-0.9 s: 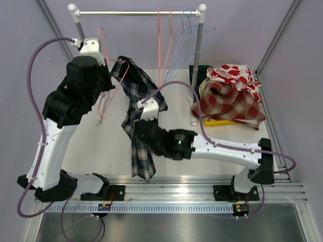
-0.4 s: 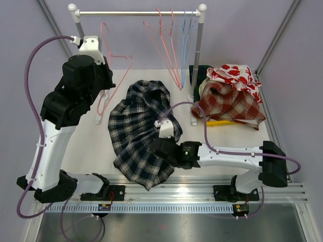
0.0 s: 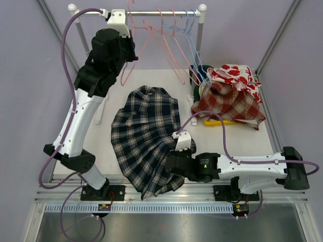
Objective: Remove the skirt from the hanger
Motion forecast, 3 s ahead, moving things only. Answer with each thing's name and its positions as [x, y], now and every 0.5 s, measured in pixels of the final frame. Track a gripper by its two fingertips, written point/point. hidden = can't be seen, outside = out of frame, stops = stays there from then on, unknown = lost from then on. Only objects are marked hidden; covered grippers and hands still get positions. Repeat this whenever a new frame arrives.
dark plaid skirt: [148, 140] [157, 142] [197, 145] [226, 105] [245, 78] [225, 110] [222, 106]
pink wire hanger: [135, 44] [147, 51] [151, 46] [147, 46] stops
robot's left gripper: [134, 44]/[134, 44] [147, 54]/[150, 55] [117, 73]/[139, 75] [108, 105]/[129, 106] [107, 119]/[127, 119] [107, 124]/[126, 124] [102, 127]/[121, 127]
robot's right gripper: [174, 157]/[174, 157] [186, 149]/[186, 149] [220, 114]/[220, 114] [241, 67]/[241, 67] [282, 6]/[282, 6] [213, 90]/[229, 91] [222, 97]/[240, 102]

